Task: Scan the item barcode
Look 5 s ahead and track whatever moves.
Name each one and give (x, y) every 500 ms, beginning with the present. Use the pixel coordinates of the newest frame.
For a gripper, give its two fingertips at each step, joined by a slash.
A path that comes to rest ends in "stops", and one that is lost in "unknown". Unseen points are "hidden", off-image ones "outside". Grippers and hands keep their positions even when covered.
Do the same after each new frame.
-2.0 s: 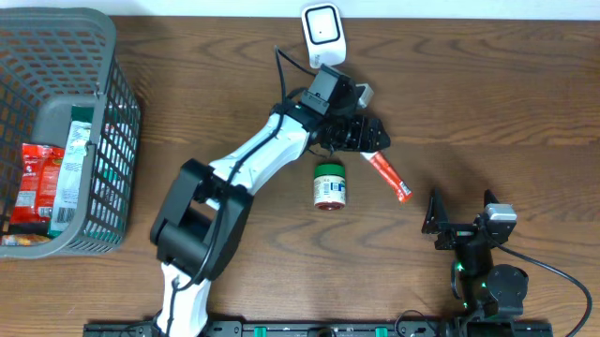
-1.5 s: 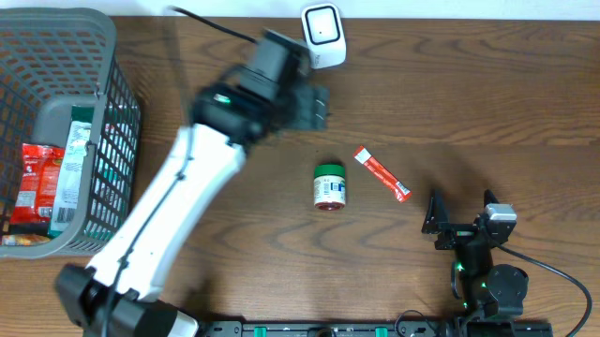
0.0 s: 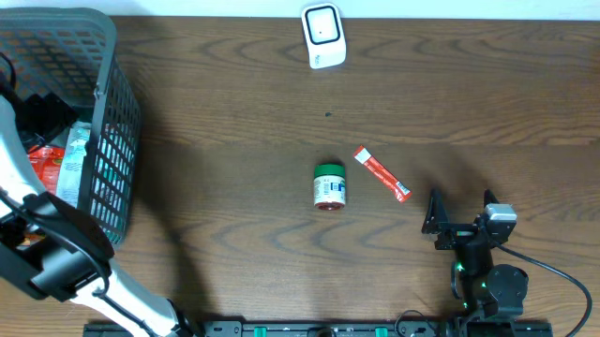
green 3M gloves package: (75, 170) (75, 170) (75, 170) (75, 170) (75, 170) (76, 168) (79, 162) (57, 141) (19, 110) (46, 112) (155, 124)
pale mint wipes packet: hidden hidden hidden hidden hidden (75, 154) (75, 152) (57, 129) (26, 92) (54, 86) (169, 139)
small orange packet: (24, 240) hidden hidden hidden hidden hidden hidden hidden (37, 235) (37, 235) hidden
robot's left gripper: (29, 157)/(72, 126) (61, 150)/(101, 130) (61, 143)/(99, 124) (65, 148)/(103, 130) (62, 144)/(101, 126) (82, 155)/(104, 145) (90, 147)/(92, 146) (65, 121)/(68, 119) outside outside (128, 107)/(131, 105)

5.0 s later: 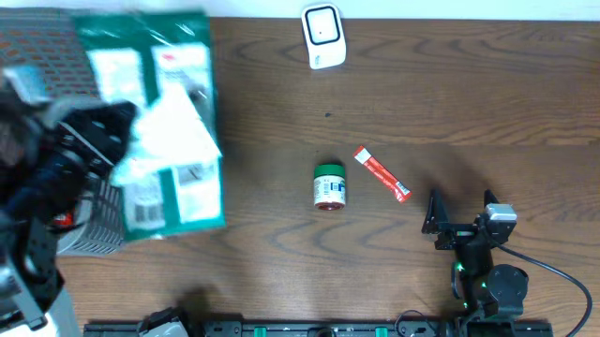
green 3M gloves package: (155, 124) (216, 161) (232, 169) (241, 169) (246, 172) (249, 179) (251, 185) stops
pale mint wipes packet: (169, 139) (220, 167) (241, 157) (252, 151) (257, 153) (258, 162) (255, 178) (255, 182) (253, 183) stops
robot's left gripper: (128, 107)/(131, 105) (196, 136)/(200, 135) (221, 141)/(223, 139) (235, 142)/(238, 140) (234, 137)/(236, 135) (224, 157)/(249, 139) (234, 150)/(235, 149) (234, 183)/(236, 182) (229, 186)/(230, 186) (214, 140)/(233, 134) (41, 114)/(71, 91)

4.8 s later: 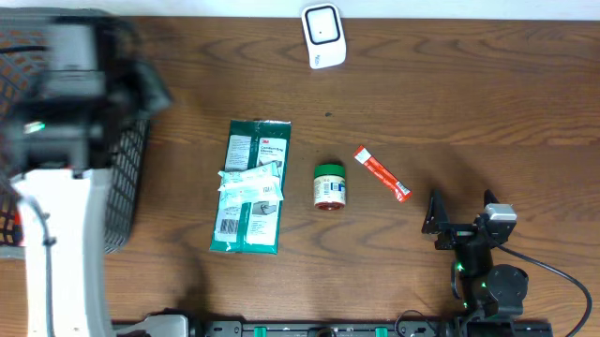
red snack bag: (51, 184) (51, 184) (51, 184) (51, 184) (51, 184) (51, 184) (51, 184) (51, 184) (51, 184) (49, 176) (36, 138)
robot's left gripper: (120, 94)/(152, 79) outside/(20, 127) (40, 181)/(76, 161) (50, 191)/(88, 175) (61, 181)/(82, 172) (43, 156)/(77, 139) (48, 179)/(88, 164) (43, 178)/(79, 166) (57, 188)/(76, 182) (60, 180)/(61, 179) (20, 118)/(21, 117)

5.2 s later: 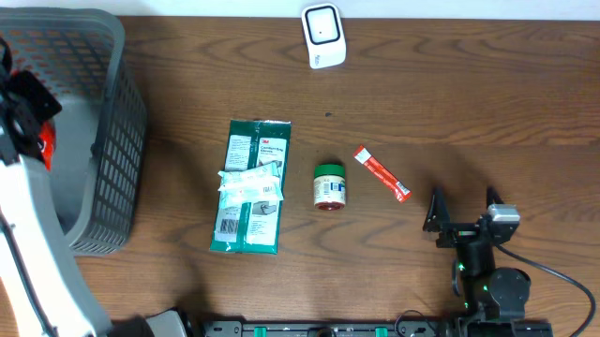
red snack bag: (30, 124) (94, 174) (62, 180) (62, 180) (62, 180) (62, 180) (64, 176) (76, 173) (85, 173) stops
robot's left gripper: (13, 99)/(15, 98) (81, 84)/(83, 84) (33, 96)/(75, 79) outside/(27, 111) (48, 173)/(79, 160) (62, 183)/(88, 172) (67, 184)/(69, 184) (28, 142)/(30, 141) outside/(7, 88) (50, 164)/(84, 139) (78, 183)/(107, 159)
robot's right gripper: (436, 188)/(485, 189) (464, 169)/(527, 167) (446, 141)/(504, 133) (421, 147)/(469, 144) (419, 148)/(467, 145) (419, 149)/(466, 147) (419, 149)/(466, 147) (421, 147)/(467, 146) (456, 137)/(500, 146) stops

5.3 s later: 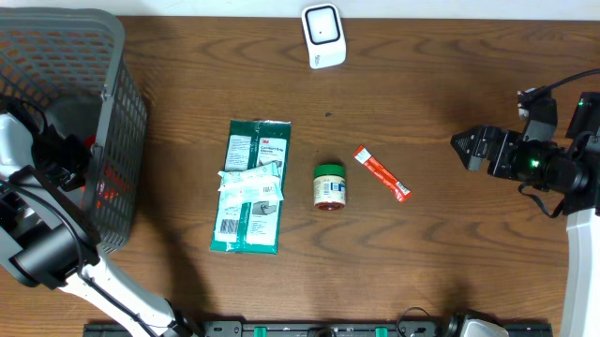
red snack bag: (86, 173) (79, 154) (81, 119) (84, 120) (83, 120) (81, 116) (36, 81) (73, 65) (214, 79) (306, 113) (328, 128)
robot's left gripper: (90, 179)/(100, 171) (63, 150)/(70, 145) outside/(16, 82) (12, 114)/(49, 86) (65, 138)/(94, 117) (86, 129)/(93, 125) (45, 102)/(51, 98) (37, 73)/(44, 69) (212, 89)/(218, 89) (292, 119)/(298, 121) (313, 133)/(319, 136)
robot's right gripper: (454, 139)/(496, 149) (453, 140)/(496, 150) (448, 142)/(489, 148) (447, 143)/(489, 148) (448, 142)/(490, 148) (446, 141)/(486, 149) (445, 141)/(485, 148) (434, 131)/(464, 135) (398, 143)/(413, 138) (368, 137)/(380, 123) (334, 132)/(352, 116)

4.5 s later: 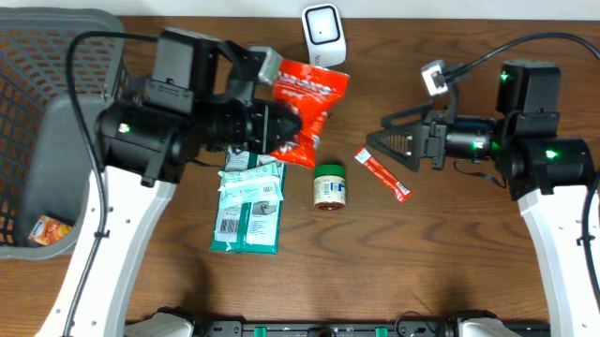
red snack bag: (306, 113) (328, 128) (322, 128) (318, 129) (323, 131) (339, 136) (410, 149) (466, 163) (487, 177) (467, 186) (453, 188)
robot's left gripper: (292, 119)/(298, 121) (313, 133)/(319, 136) (312, 135)/(318, 137) (309, 132)/(315, 135) (319, 136)/(325, 139) (318, 131)/(333, 139) (269, 105)/(307, 119) (236, 101)/(276, 113) stops
robot's right gripper: (368, 137)/(380, 123) (334, 132)/(352, 116) (327, 125)/(339, 118) (330, 118)/(330, 118) (326, 115)/(335, 109) (331, 111)/(331, 111) (367, 113)/(368, 113) (510, 137)/(510, 137) (489, 151)/(489, 151) (436, 155)/(467, 151) (498, 146)/(498, 146)

